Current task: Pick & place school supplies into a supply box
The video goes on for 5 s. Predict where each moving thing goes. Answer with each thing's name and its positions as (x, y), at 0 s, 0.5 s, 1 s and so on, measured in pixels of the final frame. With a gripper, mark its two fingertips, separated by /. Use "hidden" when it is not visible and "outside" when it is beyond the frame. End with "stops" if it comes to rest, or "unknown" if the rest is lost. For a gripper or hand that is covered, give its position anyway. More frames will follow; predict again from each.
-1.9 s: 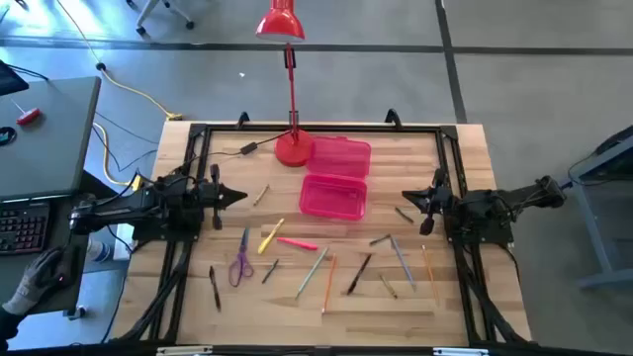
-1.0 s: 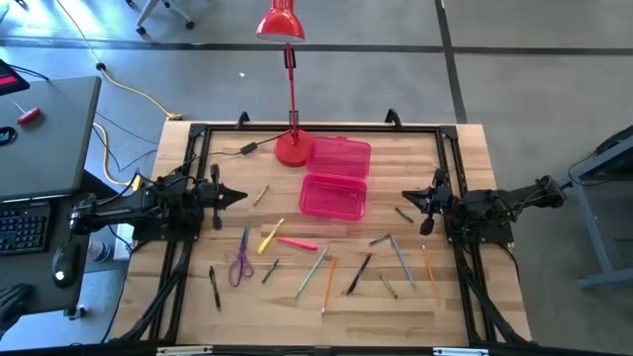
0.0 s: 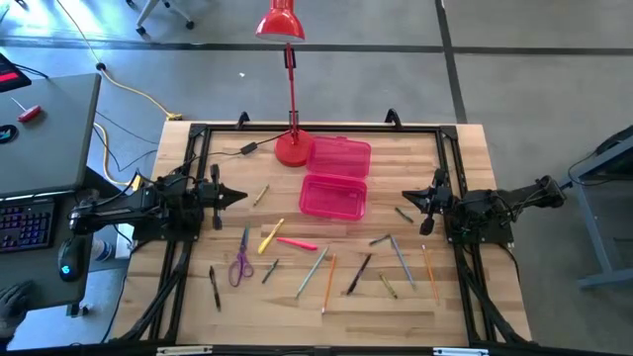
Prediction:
robot's left gripper: (247, 194)/(247, 196) (247, 194)/(247, 196) (248, 195)/(248, 197) (248, 192)/(248, 194) (248, 195)/(249, 197) (244, 174)/(245, 176) (246, 176)/(247, 178) (254, 180)/(256, 185) (254, 186)/(258, 189) (261, 187)/(266, 192) (257, 189)/(262, 193)

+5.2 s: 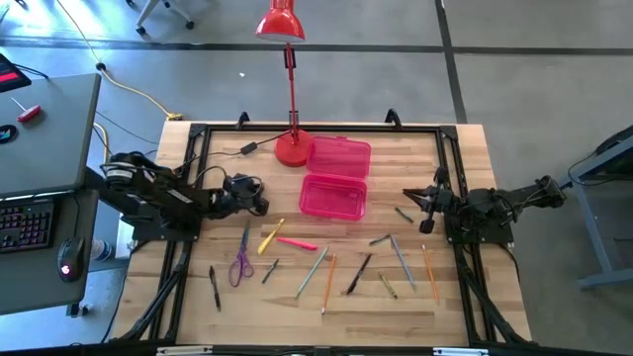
robot's left gripper: (256, 187)/(261, 189) (259, 185)/(260, 186) (298, 179)/(299, 181) (335, 190)/(336, 192) (339, 196)/(340, 199) (340, 200)/(341, 203) (340, 198)/(342, 205) (352, 190)/(354, 199) (358, 186)/(360, 196) (359, 186)/(361, 194) (357, 166)/(359, 172)
robot's right gripper: (403, 192)/(403, 192) (403, 192)/(403, 192) (403, 192)/(403, 192) (401, 200)/(401, 200) (401, 196)/(401, 196) (402, 193)/(402, 193) (402, 191)/(402, 191) (397, 200)/(398, 197) (397, 210)/(399, 205) (400, 211)/(404, 207) (398, 209)/(399, 208)

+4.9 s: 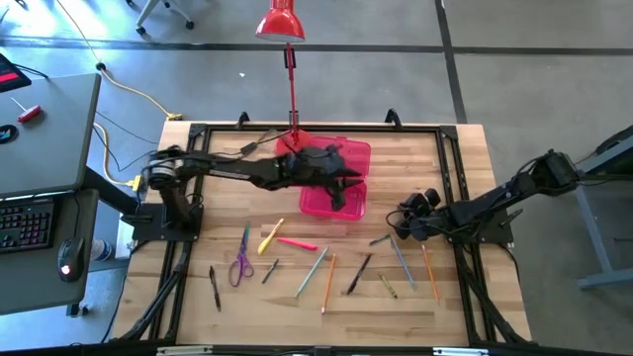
olive crayon: hidden (326, 184) (327, 184) (327, 183) hidden (337, 191) stops
robot's left gripper: (360, 173)/(361, 180) (327, 152)/(328, 156) (321, 155)/(322, 158) (317, 163)/(317, 165) stops
robot's right gripper: (399, 209)/(400, 209) (380, 208)/(380, 207) (339, 196)/(339, 196) (319, 211)/(319, 210) (315, 211)/(316, 206) (325, 218)/(326, 212) (376, 259)/(375, 253) (375, 246)/(374, 240) (368, 233)/(367, 228) (372, 219)/(372, 215) (372, 223)/(372, 222)

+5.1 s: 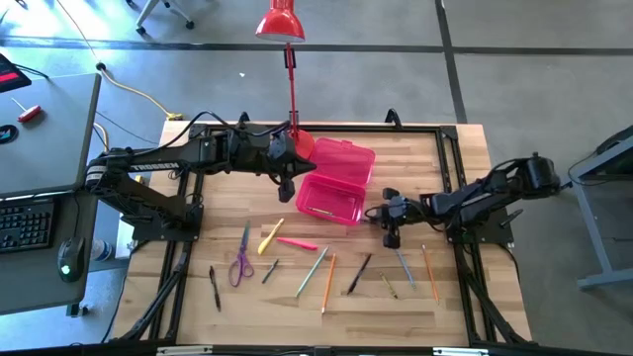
robot's left gripper: (315, 165)/(315, 167) (315, 165)/(315, 167) (309, 167)/(310, 169) (269, 204)/(270, 205) (273, 238)/(274, 239) (272, 235)/(273, 237) (273, 222)/(278, 228) (277, 220)/(283, 226) (274, 221)/(279, 225) (272, 222)/(277, 226) (278, 224)/(279, 225)
robot's right gripper: (372, 225)/(372, 225) (364, 222)/(364, 222) (335, 204)/(335, 203) (330, 211)/(331, 208) (330, 211)/(331, 206) (330, 212)/(331, 207) (330, 212)/(331, 207) (327, 211)/(328, 207) (314, 212)/(315, 207) (309, 226)/(309, 221) (312, 251)/(312, 246)

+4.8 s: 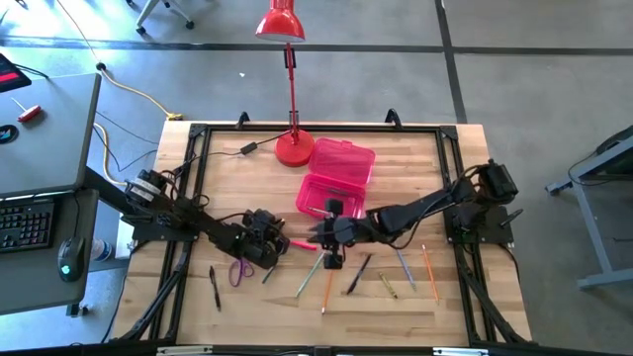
black pen: (359, 274) hidden (359, 274) (359, 274) (359, 274) (359, 274) (359, 274) (357, 275) (351, 259) (340, 221) (328, 198)
robot's left gripper: (274, 224)/(275, 225) (290, 221)/(291, 222) (324, 198)/(325, 199) (348, 201)/(348, 203) (346, 199)/(346, 205) (353, 193)/(352, 201) (323, 176)/(321, 183) (273, 190)/(272, 198) (264, 200)/(266, 207) (276, 221)/(279, 227) (286, 229)/(288, 235)
robot's right gripper: (310, 239)/(310, 234) (317, 270)/(317, 264) (351, 265)/(351, 259) (364, 285)/(362, 280) (365, 276)/(363, 271) (364, 280)/(360, 276) (360, 279)/(357, 276) (358, 277)/(357, 276) (346, 281)/(345, 280) (324, 214)/(324, 213) (330, 202)/(330, 201)

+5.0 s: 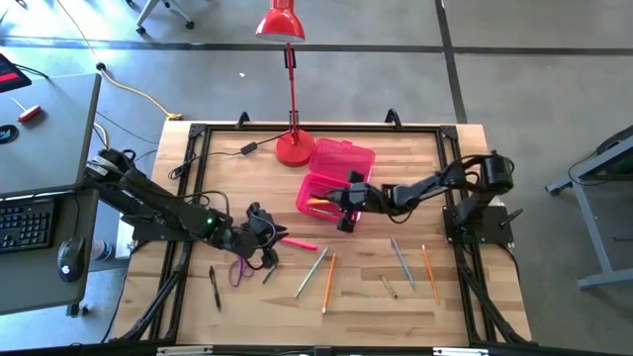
pink pen: (297, 243) (297, 243) (297, 243) (297, 243) (298, 243) (305, 242) (313, 240) (317, 239) (318, 230) (323, 205) (321, 196)
robot's left gripper: (286, 229)/(288, 235) (287, 230)/(288, 235) (286, 238)/(288, 243) (286, 237)/(288, 242) (298, 243)/(299, 249) (307, 241)/(307, 247) (310, 236)/(310, 241) (314, 241)/(314, 242) (319, 238)/(319, 240) (324, 204)/(324, 206) (323, 197)/(323, 199)
robot's right gripper: (330, 202)/(330, 201) (329, 202)/(329, 201) (329, 203)/(330, 199) (323, 207)/(324, 200) (319, 217)/(320, 210) (321, 227)/(321, 220) (322, 240)/(322, 233) (323, 248)/(323, 240) (324, 246)/(323, 239) (333, 276)/(331, 268) (337, 284)/(334, 277)

